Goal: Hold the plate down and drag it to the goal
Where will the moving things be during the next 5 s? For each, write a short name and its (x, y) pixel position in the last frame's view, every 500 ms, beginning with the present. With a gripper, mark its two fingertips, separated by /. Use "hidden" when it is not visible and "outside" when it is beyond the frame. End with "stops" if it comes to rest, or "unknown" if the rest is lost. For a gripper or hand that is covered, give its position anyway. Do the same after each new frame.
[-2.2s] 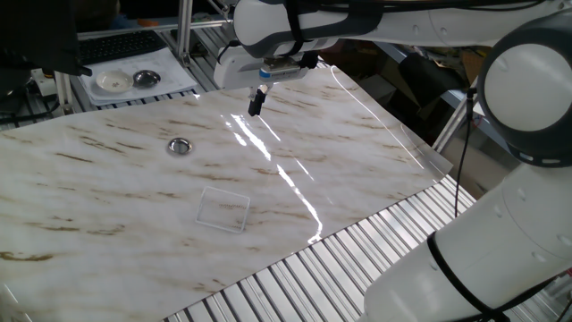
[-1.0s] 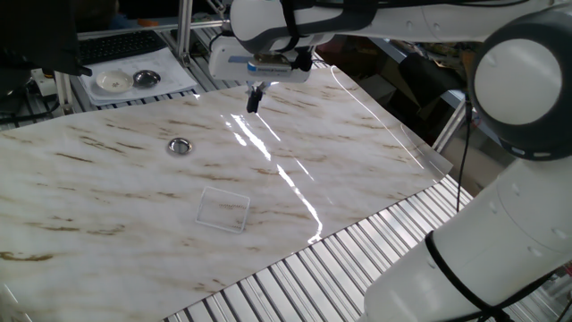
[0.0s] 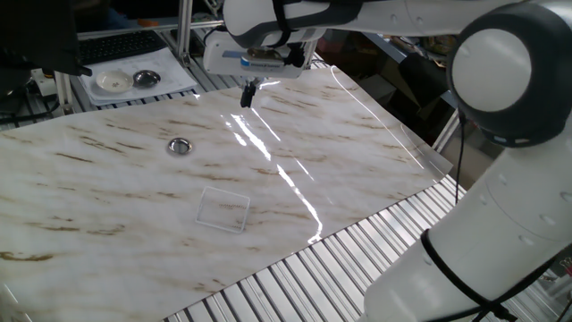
gripper: (246, 106)/(246, 106) (244, 106)/(244, 106) (242, 104)/(242, 104) (242, 104)/(242, 104) (236, 103)/(236, 103) (222, 107)/(222, 107) (213, 109)/(213, 109) (205, 112)/(205, 112) (205, 115)/(205, 115) (196, 124)/(196, 124) (189, 129)/(189, 129)

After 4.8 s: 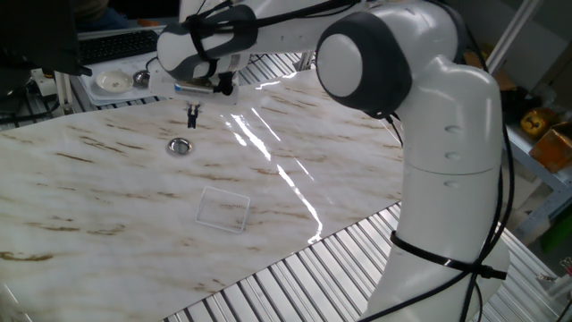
gripper: (192, 127)/(192, 127) (186, 132)/(186, 132) (186, 133)/(186, 133) (186, 133)/(186, 133) (185, 134)/(185, 134) (179, 135)/(179, 135) (177, 136)/(177, 136) (178, 140)/(178, 140) (179, 145)/(179, 145) (180, 149)/(180, 149) (182, 153)/(182, 153)

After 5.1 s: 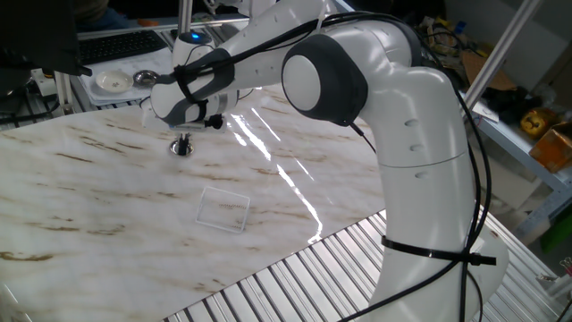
small round metal plate: (181, 148) (185, 151) (189, 155) (193, 158) (198, 161) (202, 164) (206, 167) (207, 167) stops
gripper: (182, 153)/(182, 153) (185, 156)/(185, 156) (191, 161)/(191, 161) (195, 163)/(195, 163) (201, 167)/(201, 167) (205, 169)/(205, 169) (210, 171)/(210, 171) stops

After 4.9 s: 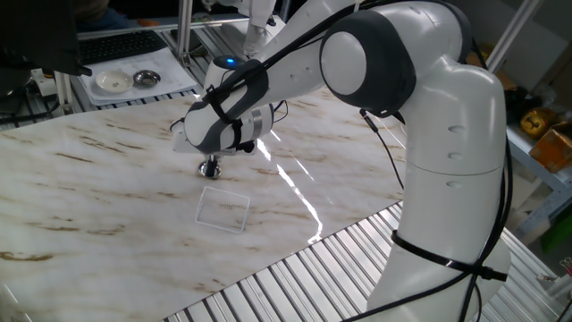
small round metal plate: (209, 170) (213, 174) (217, 177) (220, 179) (224, 180) stops
gripper: (210, 174)/(210, 174) (214, 180)/(214, 180) (216, 184)/(216, 184) (218, 186)/(218, 186) (222, 189)/(222, 189) (227, 193)/(227, 193) (228, 188)/(228, 188) (226, 180)/(226, 180) (222, 166)/(222, 166) stops

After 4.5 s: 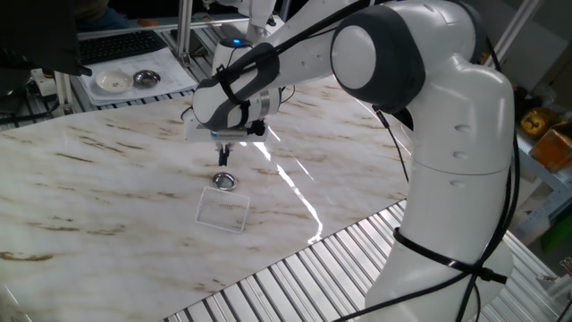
small round metal plate: (224, 182) (224, 182) (224, 182) (224, 182) (224, 188) (224, 193) (224, 199) (224, 203) (224, 207) stops
gripper: (222, 165)/(222, 165) (221, 166)/(221, 166) (221, 166)/(221, 166) (224, 172)/(224, 172) (225, 175)/(225, 175) (226, 181)/(226, 181) (228, 186)/(228, 186) (229, 192)/(229, 192) (230, 195)/(230, 195) stops

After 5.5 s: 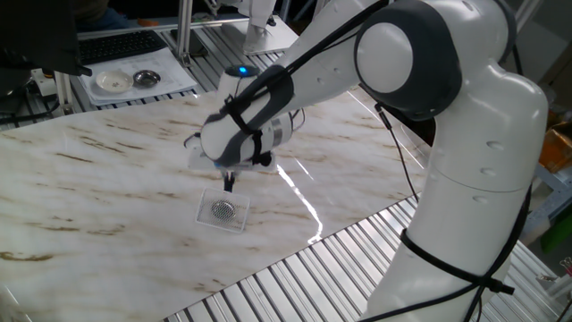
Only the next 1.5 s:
gripper: (228, 194)/(228, 194) (227, 178)/(227, 178) (232, 165)/(232, 165) (235, 157)/(235, 157)

